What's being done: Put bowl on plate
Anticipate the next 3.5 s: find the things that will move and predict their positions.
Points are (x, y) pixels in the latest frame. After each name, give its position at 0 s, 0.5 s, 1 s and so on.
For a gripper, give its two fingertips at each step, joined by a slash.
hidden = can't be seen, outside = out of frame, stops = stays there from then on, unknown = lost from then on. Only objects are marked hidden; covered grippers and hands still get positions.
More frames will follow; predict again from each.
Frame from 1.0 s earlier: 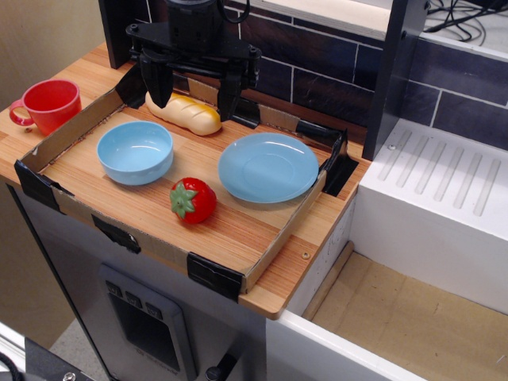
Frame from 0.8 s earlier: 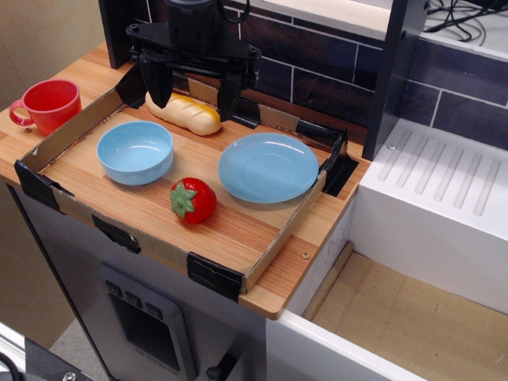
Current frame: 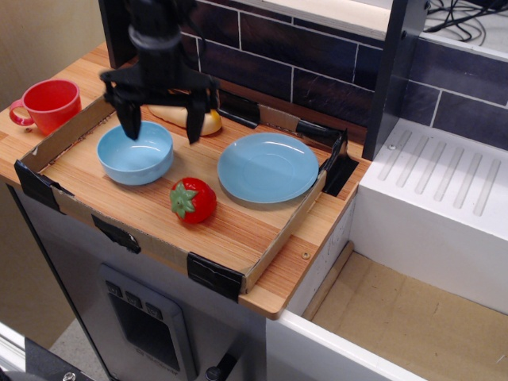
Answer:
light blue bowl: (136, 153) (136, 153) (136, 153) (151, 132) (225, 125) (244, 141) (264, 156) (266, 158)
black robot gripper: (133, 140)/(193, 144) (150, 157)/(194, 163) (159, 163)/(179, 169) (179, 139)/(196, 146) (251, 133)/(268, 141) (270, 148)/(288, 156) (289, 164)/(308, 170) (278, 156)/(325, 158)

